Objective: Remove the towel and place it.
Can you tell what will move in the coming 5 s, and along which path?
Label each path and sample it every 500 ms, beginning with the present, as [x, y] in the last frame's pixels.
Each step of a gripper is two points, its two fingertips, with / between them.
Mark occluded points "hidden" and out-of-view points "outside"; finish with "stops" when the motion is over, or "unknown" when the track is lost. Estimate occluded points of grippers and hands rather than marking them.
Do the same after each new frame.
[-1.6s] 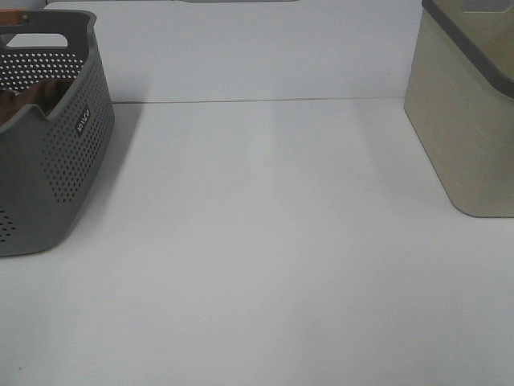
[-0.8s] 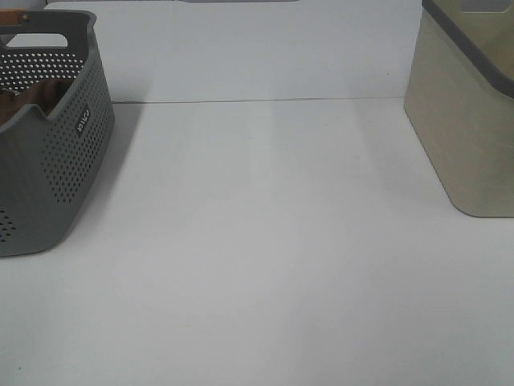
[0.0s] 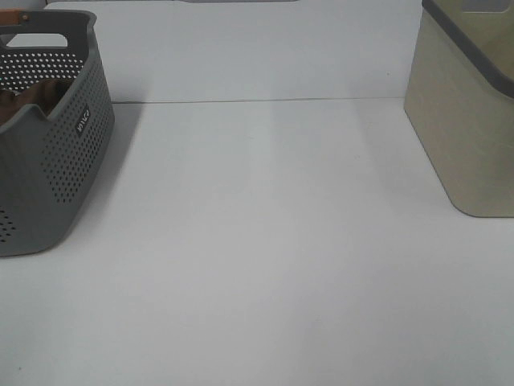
left gripper: outside outside outside outside outside outside outside outside [0, 49]/[17, 49] [0, 71]/[11, 71] [0, 90]/[5, 90]

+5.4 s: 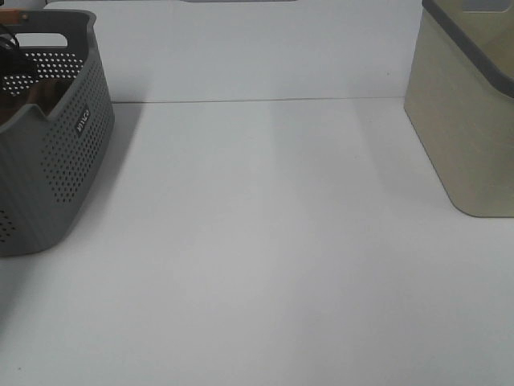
brown towel: [34, 100] [34, 96] [37, 58] [53, 59] [170, 76] [220, 79] [227, 81] [228, 81] [229, 80] [230, 79] [242, 89]
right gripper: outside outside outside outside outside [498, 230]/[497, 217] [405, 165]/[413, 153] [355, 150]/[387, 129] [328, 146]/[356, 126] [307, 150]/[336, 130] [343, 146]/[363, 137]

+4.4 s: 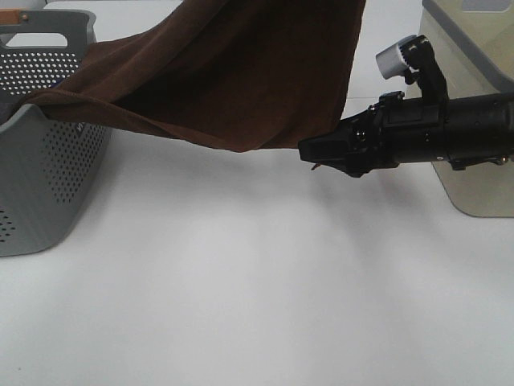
brown towel: [228, 77] [240, 87] [251, 97] [272, 87] [195, 60] [335, 106] [299, 101] [274, 73] [274, 54] [279, 78] [285, 105]
right gripper: [300, 150]/[331, 129] [336, 146]/[358, 136] [372, 143]/[385, 143] [424, 96]/[430, 102] outside outside outside outside outside outside [394, 77]/[400, 80]

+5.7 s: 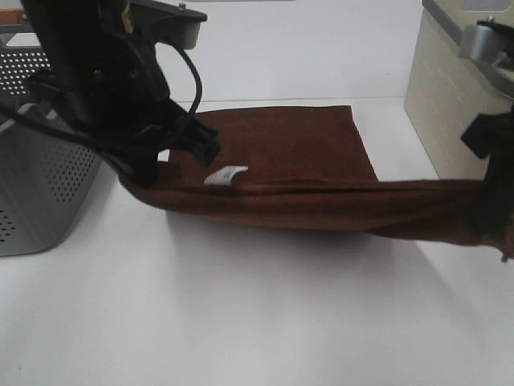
brown towel: [307, 179] [284, 258] [284, 269] stops
left gripper: [141, 185]/[149, 187] [114, 343]/[124, 346] [115, 374]/[137, 375] [130, 349]/[161, 356] [137, 233]/[181, 242] [147, 132]/[199, 136] [183, 106]/[227, 110] [183, 111]/[224, 116] [171, 120]/[210, 124] [167, 122]/[205, 127] [165, 123]/[202, 129]
right gripper: [474, 228]/[483, 232] outside outside [484, 326]/[512, 338] [453, 226]/[494, 233] [408, 130]/[448, 136] [362, 98]/[396, 98] [340, 117]/[369, 113] [337, 134]/[363, 130] [338, 142]/[363, 137] [342, 145]/[366, 140]

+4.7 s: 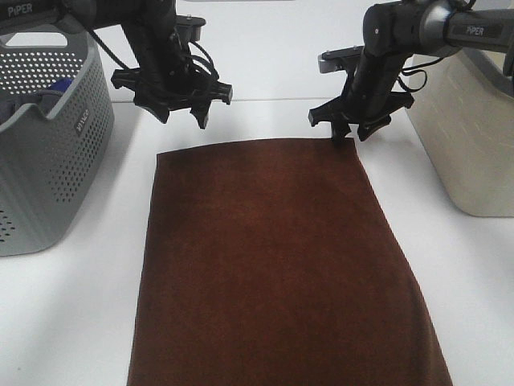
brown towel: [284, 272] [284, 272] [284, 272] [284, 270] [284, 269] [284, 269] [283, 269] [279, 267] [269, 258] [273, 241] [274, 239]
left gripper: [165, 123]/[202, 129] [165, 123]/[202, 129] [165, 124]/[202, 129] [163, 123]/[200, 128] [156, 126]/[193, 130] [148, 146]/[182, 146] [152, 164]/[176, 163] [163, 160]/[169, 160] [173, 130]/[178, 130] [189, 88]/[194, 88] [192, 91]/[200, 92]
right gripper: [338, 146]/[362, 141] [345, 144]/[368, 140] [345, 150]/[366, 147] [347, 138]/[358, 137] [349, 130]/[353, 130] [349, 130]/[353, 130] [349, 130]/[353, 130] [349, 129]/[354, 129] [352, 100]/[357, 100] [353, 59]/[357, 59] [348, 67]/[354, 68]

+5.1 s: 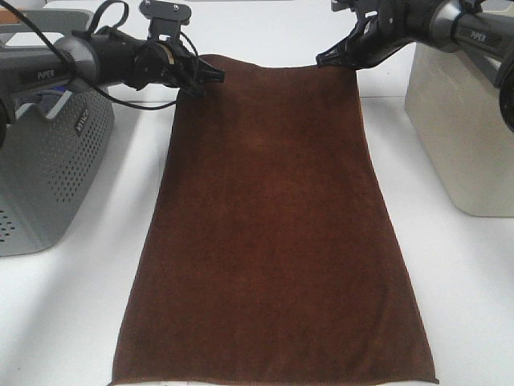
brown towel: [274, 239] [273, 247] stops
left gripper: [193, 92]/[201, 93] [190, 97]/[202, 99] [171, 61]/[196, 60] [115, 28]/[151, 29] outside [24, 0]/[64, 3] outside outside outside outside outside
right gripper: [347, 68]/[353, 69] [340, 77]/[361, 73] [335, 50]/[370, 47] [351, 34]/[392, 34] outside [434, 55]/[479, 55] [487, 159]/[512, 161] outside outside outside outside

